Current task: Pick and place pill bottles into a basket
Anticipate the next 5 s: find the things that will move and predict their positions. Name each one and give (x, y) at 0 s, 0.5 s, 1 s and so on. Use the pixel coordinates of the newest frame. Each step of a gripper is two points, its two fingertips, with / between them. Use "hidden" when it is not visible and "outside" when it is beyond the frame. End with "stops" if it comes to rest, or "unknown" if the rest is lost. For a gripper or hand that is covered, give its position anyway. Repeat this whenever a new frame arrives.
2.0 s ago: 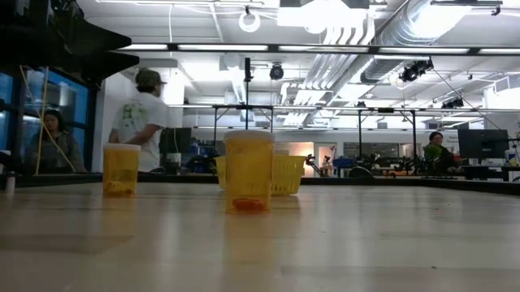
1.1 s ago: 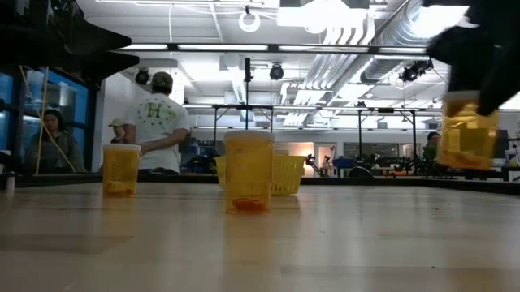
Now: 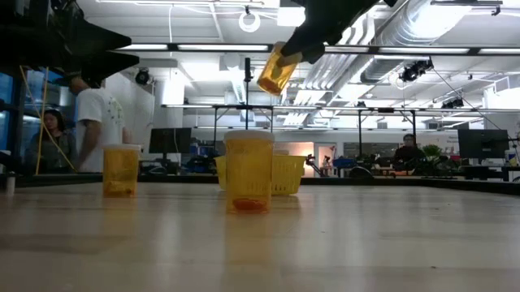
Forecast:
amber pill bottle with white cap: (279, 69) (267, 74) (244, 103) (240, 131) hidden hidden hidden hidden hidden hidden hidden
robot's right gripper: (281, 54)/(276, 64) (268, 63)/(266, 70) (247, 92)/(245, 96) (239, 122)/(235, 123) (237, 146)/(234, 146) (240, 151)/(236, 149) (224, 119)/(223, 120) (272, 23)/(268, 37) (355, 22)/(348, 39) (378, 64)/(360, 81) (355, 83)/(340, 97)

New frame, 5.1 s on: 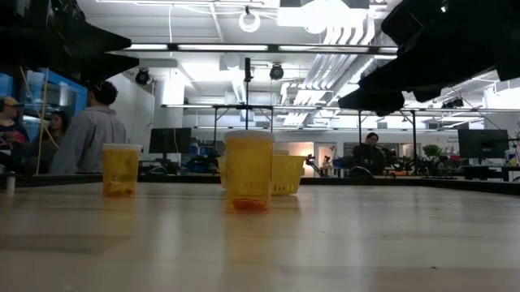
amber bottle with red pills: (249, 172) (249, 172) (249, 172) (249, 172) (249, 172) (249, 172) (249, 172) (249, 172) (248, 171) (232, 122) (234, 126)
robot's right gripper: (358, 86)/(338, 103) (370, 114)/(342, 124) (295, 149)/(289, 156) (258, 148)/(254, 157) (253, 163)/(252, 166) (247, 165)/(247, 170) (232, 178)/(232, 182) (232, 179)/(232, 182) (231, 178)/(232, 181) (215, 126)/(217, 134) (198, 104)/(206, 113)

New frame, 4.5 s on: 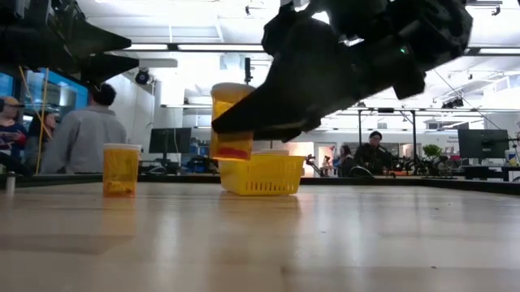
amber bottle with red pills: (232, 122) (234, 126) (235, 130) (237, 138) (243, 158) (247, 170) stops
robot's left gripper: (139, 64)/(132, 44) (139, 65)/(132, 45) (139, 66)/(131, 45) (139, 67)/(131, 47) (139, 67)/(131, 47) (139, 67)/(131, 47) (139, 70)/(131, 50) (139, 70)/(131, 49) (139, 70)/(132, 49) (137, 84)/(130, 66) (138, 65)/(124, 51)
robot's right gripper: (215, 126)/(217, 134) (198, 104)/(206, 113) (206, 117)/(219, 122) (224, 138)/(237, 140) (226, 141)/(240, 144) (220, 136)/(237, 139) (228, 57)/(240, 66) (345, 68)/(339, 80) (370, 67)/(366, 78) (377, 46)/(374, 56) (375, 76)/(376, 84)

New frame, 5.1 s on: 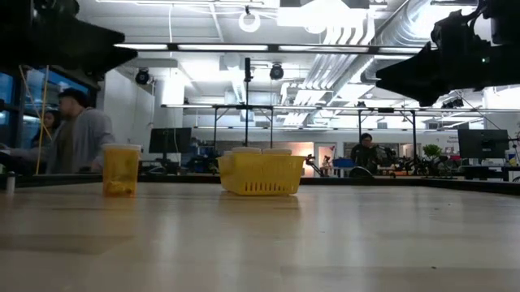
amber bottle with yellowish pills: (120, 170) (120, 170) (120, 170) (120, 170) (120, 170) (120, 170) (130, 154) (158, 111) (197, 88) (245, 101) (245, 112)
robot's left gripper: (138, 55)/(125, 39) (140, 74)/(123, 55) (142, 115)/(123, 102) (142, 142)/(119, 131) (139, 158)/(114, 149) (139, 167)/(117, 161) (142, 158)/(127, 155) (170, 111)/(159, 107) (209, 74)/(205, 67) (250, 99)/(251, 94) (250, 113)/(254, 105)
robot's right gripper: (376, 75)/(376, 83) (376, 78)/(376, 84) (377, 85)/(376, 91) (377, 85)/(376, 91) (377, 88)/(376, 94) (377, 91)/(377, 96) (377, 91)/(377, 96) (377, 91)/(377, 96) (377, 91)/(377, 96) (378, 94)/(377, 98) (379, 100)/(378, 103)

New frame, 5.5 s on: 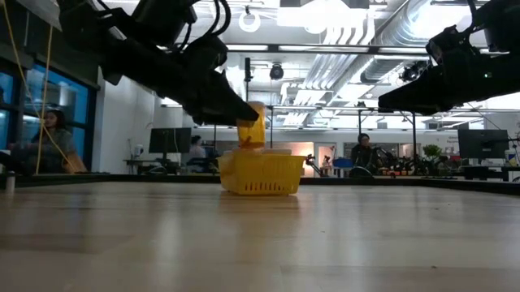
amber bottle with yellowish pills: (250, 126) (245, 135) (245, 141) (249, 171) stops
robot's left gripper: (254, 124)/(260, 118) (249, 131)/(255, 127) (250, 133)/(255, 128) (248, 125)/(254, 117) (158, 121)/(132, 87) (38, 66)/outside outside outside outside outside outside
robot's right gripper: (379, 100)/(378, 104) (379, 101)/(378, 105) (379, 101)/(378, 105) (379, 101)/(378, 105) (379, 101)/(379, 106) (379, 102)/(379, 108) (380, 108)/(381, 114) stops

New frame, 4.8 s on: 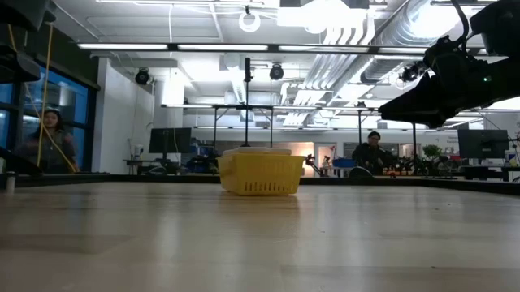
amber pill bottle with white cap: hidden (12, 140) (151, 91) (238, 91) (276, 108) (287, 109) (286, 127) (279, 139) (280, 163) (281, 169) (281, 170)
robot's left gripper: outside (19, 142)/outside (176, 89)/(151, 76) (248, 90)/(234, 82) (287, 104)/(278, 100) (294, 103)/(285, 97) (291, 124)/(281, 122) (283, 129)/(273, 129) (282, 129)/(270, 130) (273, 115)/(264, 112) (245, 58)/(243, 56)
robot's right gripper: (380, 110)/(381, 116) (380, 110)/(381, 116) (380, 110)/(381, 116) (381, 115)/(383, 119) (387, 132)/(390, 135) (388, 135)/(392, 137) (389, 138)/(393, 140) (389, 139)/(393, 141) (389, 139)/(393, 141) (389, 139)/(393, 141) (391, 144)/(395, 146)

